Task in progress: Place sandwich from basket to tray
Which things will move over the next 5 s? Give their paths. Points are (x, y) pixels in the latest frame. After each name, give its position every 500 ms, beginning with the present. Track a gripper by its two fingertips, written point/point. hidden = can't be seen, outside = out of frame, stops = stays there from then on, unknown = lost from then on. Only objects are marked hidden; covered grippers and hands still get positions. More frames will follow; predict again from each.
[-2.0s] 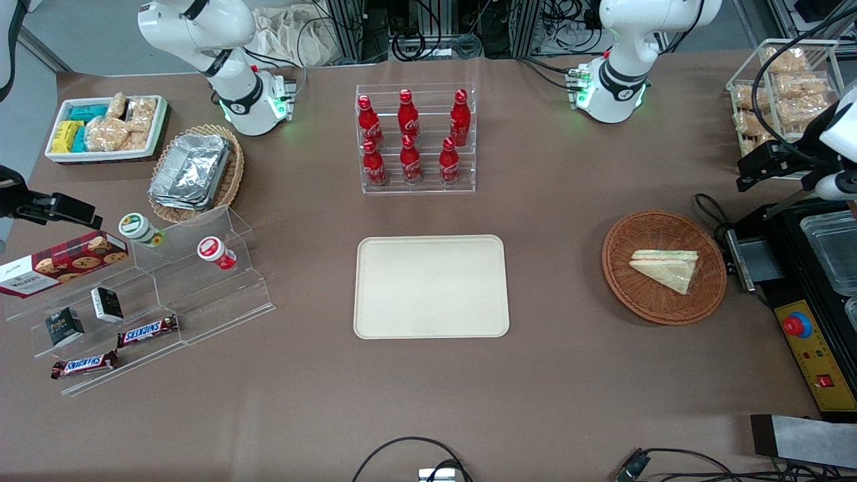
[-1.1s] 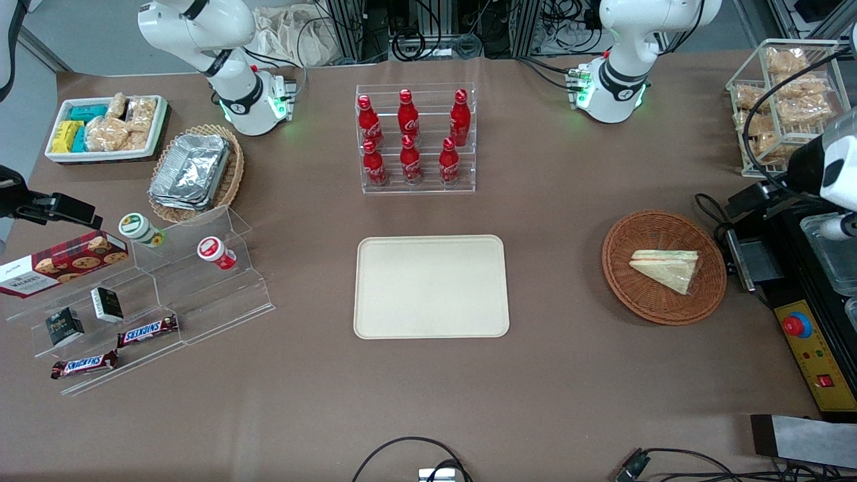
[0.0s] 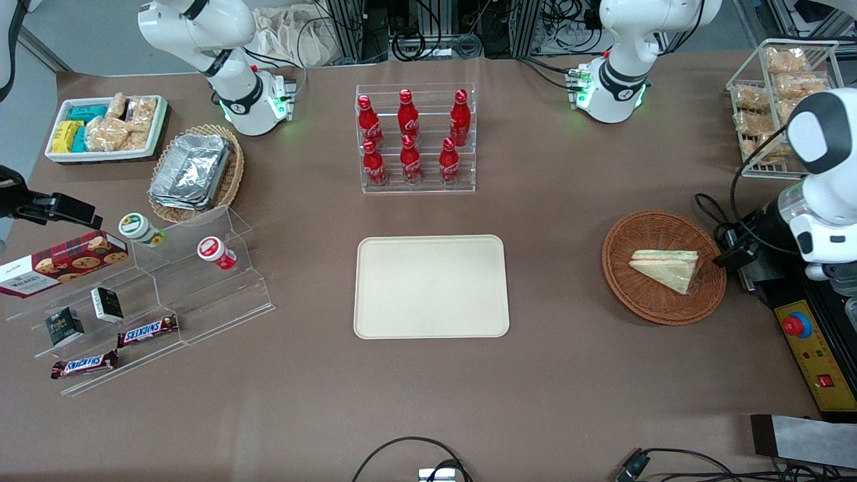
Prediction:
wrapped triangular sandwich: (668, 269) (668, 269) (668, 269) (668, 269) (668, 269) (668, 269) (666, 269) (662, 268) (656, 264) (621, 257) (572, 254)
gripper: (717, 262)/(740, 233) (700, 268)/(716, 238) (692, 275)/(706, 244) (685, 280)/(697, 250) (681, 282)/(691, 252) (678, 284)/(687, 254) (674, 281)/(681, 260) (675, 276)/(678, 268) (670, 268)/(674, 260) (626, 260)/(634, 254) (574, 251)/(583, 247)

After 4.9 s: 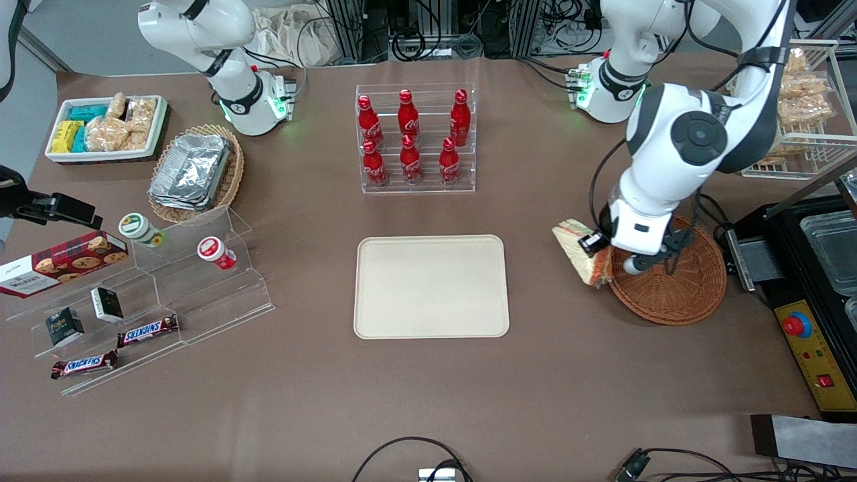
wrapped triangular sandwich: (584, 253) (541, 256) (512, 260) (489, 264) (477, 271) stops
gripper: (588, 253)/(597, 248) (536, 250)/(546, 247) (512, 249)/(519, 249) (487, 261)/(495, 260) (470, 273)/(478, 273) (470, 274)/(479, 274) (465, 272)/(480, 272) (460, 271)/(485, 272) (459, 274)/(488, 274) (482, 291)/(516, 288) (530, 310)/(566, 301)

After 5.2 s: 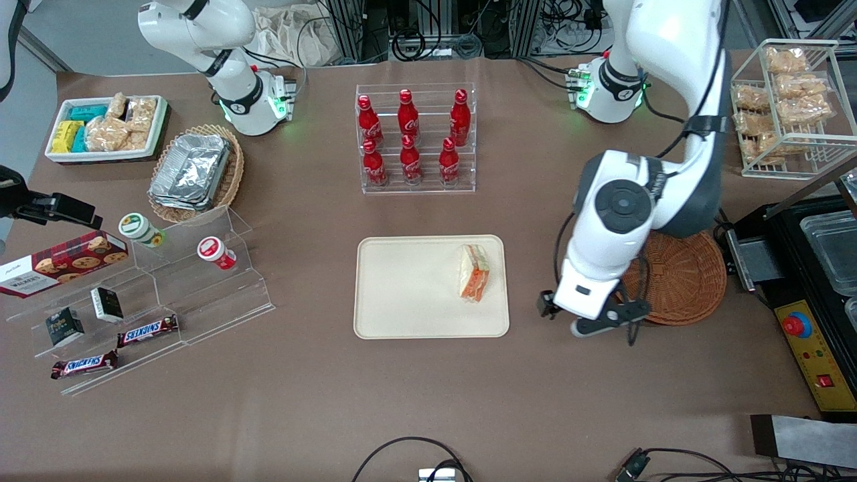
gripper: (550, 315)/(588, 303) (585, 324)/(626, 306) (627, 329)/(666, 307) (703, 310)/(746, 288) (752, 273)/(800, 257) (763, 237)/(814, 224) (763, 214)/(816, 202) (757, 189)/(813, 178) (754, 184)/(811, 173) (751, 184)/(808, 174) (748, 178)/(808, 178)

